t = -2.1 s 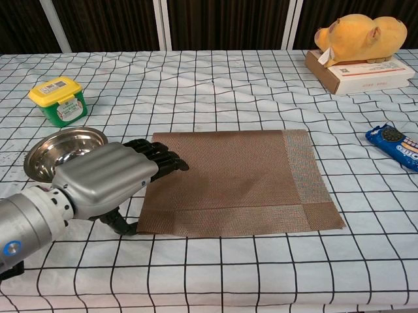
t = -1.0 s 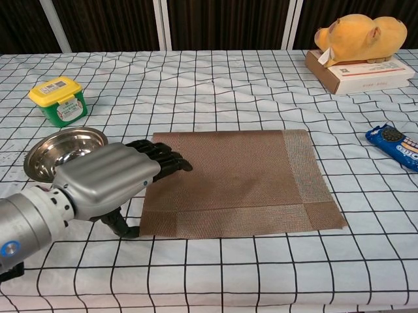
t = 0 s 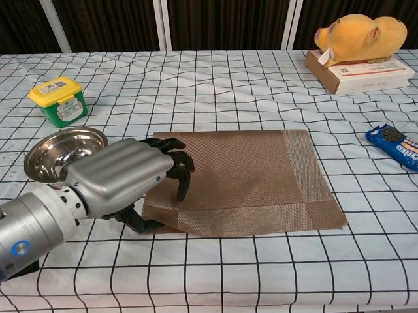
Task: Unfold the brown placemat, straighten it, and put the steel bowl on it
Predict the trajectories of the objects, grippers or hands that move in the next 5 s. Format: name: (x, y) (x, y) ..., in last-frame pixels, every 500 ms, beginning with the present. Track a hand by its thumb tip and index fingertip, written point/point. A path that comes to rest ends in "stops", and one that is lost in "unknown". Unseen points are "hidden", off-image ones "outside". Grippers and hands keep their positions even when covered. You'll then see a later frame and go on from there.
brown placemat: (238, 181) (237, 181) (233, 180) (222, 176) (218, 160) (220, 138) (217, 147) stops
left robot hand: (163, 224)/(180, 200) (166, 216)/(170, 209) (158, 200)/(160, 195) (146, 150)/(147, 145) (161, 84)/(161, 76) (159, 42)/(161, 24) (141, 54)/(148, 0) (98, 58)/(114, 0) outside outside outside

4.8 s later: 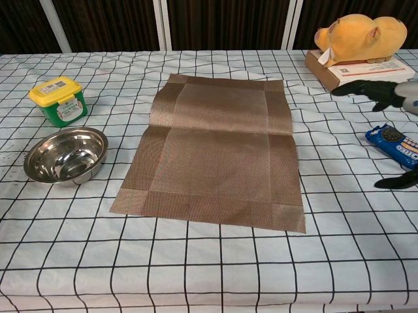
brown placemat: (217, 147) (217, 147) (217, 147) (217, 147) (217, 145) (215, 142) (214, 140) (215, 140) (218, 141) (242, 149) (297, 147)
right robot hand: (376, 185)/(332, 93) (312, 210)/(274, 125) (294, 228)/(264, 144) (293, 234)/(266, 154) (287, 230)/(266, 155) (281, 206)/(265, 143) (277, 192)/(275, 172) (279, 184)/(276, 174) (289, 181)/(283, 172) (349, 164)/(342, 156) (417, 116)/(415, 108)

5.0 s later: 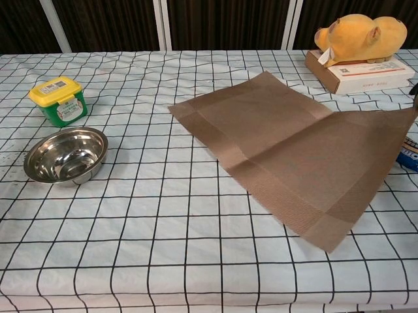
brown placemat: (297, 147) (330, 126) (330, 137) stops
left robot hand: outside outside outside outside outside outside (155, 97)/(187, 33) (182, 123)/(216, 69) (192, 135)/(226, 86) (204, 139)/(238, 94) (217, 135)/(244, 100)

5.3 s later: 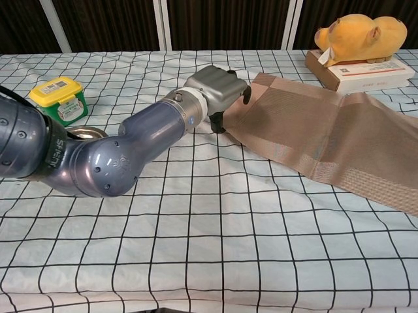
brown placemat: (332, 137) (331, 137) (327, 138) (315, 141) (298, 158) (282, 172) (270, 181) (263, 185) stops
left robot hand: (223, 130)/(246, 103) (225, 124)/(230, 116) (221, 113)/(224, 111) (204, 100)/(206, 98) (189, 140)/(194, 136) (171, 174)/(177, 170) (149, 196)/(158, 191) (132, 213)/(157, 189) (116, 211)/(170, 161) (62, 182)/(100, 141) (38, 185)/(64, 153)

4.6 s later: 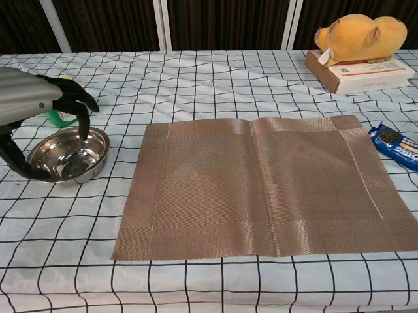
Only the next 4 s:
steel bowl: (68, 155) (68, 155) (68, 155) (80, 150) (100, 126) (169, 110) (236, 132) (263, 156) (263, 156)
left robot hand: (50, 176)/(84, 139) (35, 187)/(59, 156) (45, 186)/(61, 164) (63, 173)/(67, 160) (86, 148)/(82, 137) (153, 131)/(150, 119) (207, 153)/(220, 134) (208, 165)/(240, 132) (186, 145)/(223, 100)

